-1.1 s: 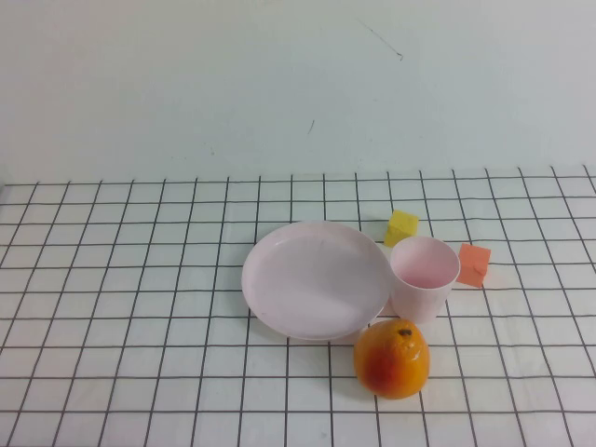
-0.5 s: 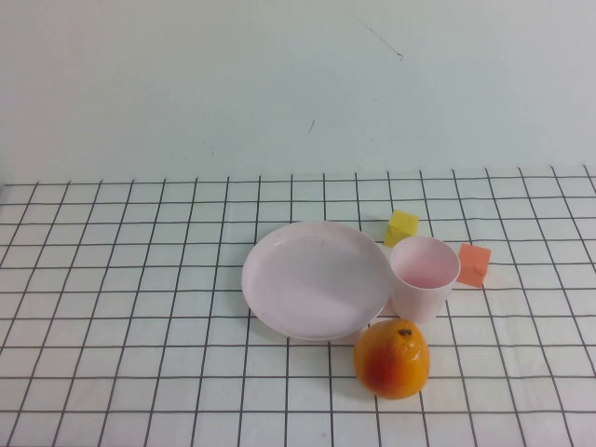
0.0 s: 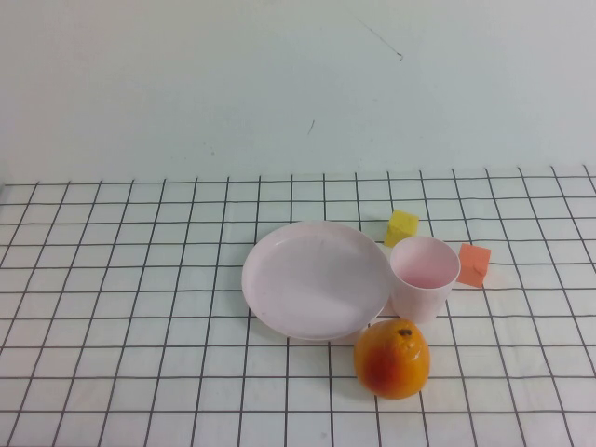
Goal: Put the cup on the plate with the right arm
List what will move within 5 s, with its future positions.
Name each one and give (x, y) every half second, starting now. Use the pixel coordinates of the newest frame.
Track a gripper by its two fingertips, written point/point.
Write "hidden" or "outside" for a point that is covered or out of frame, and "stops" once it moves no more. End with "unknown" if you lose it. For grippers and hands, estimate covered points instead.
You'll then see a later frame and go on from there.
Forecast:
pink cup: (424, 277) (424, 277) (424, 277) (424, 277) (424, 277) (424, 277) (424, 277) (429, 274) (396, 245) (333, 229) (331, 257)
robot's right gripper: outside outside outside outside outside outside (449, 223)/(467, 208) (443, 271)/(457, 259) (413, 196)/(414, 196) (341, 237)/(342, 235) (319, 244)/(334, 221)

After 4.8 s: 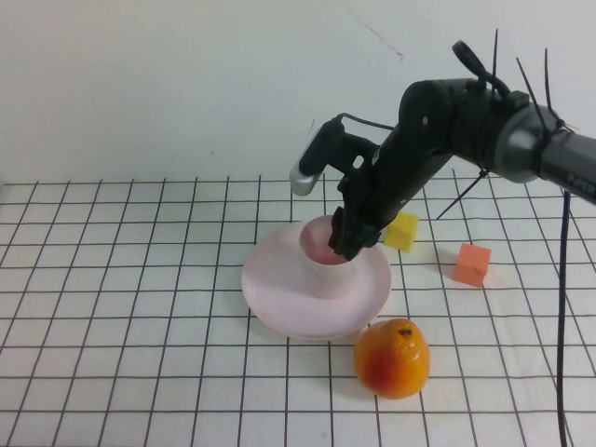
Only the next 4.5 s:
robot's right gripper: (337, 247)/(345, 230) (358, 164)/(368, 139) outside outside outside outside outside outside outside outside

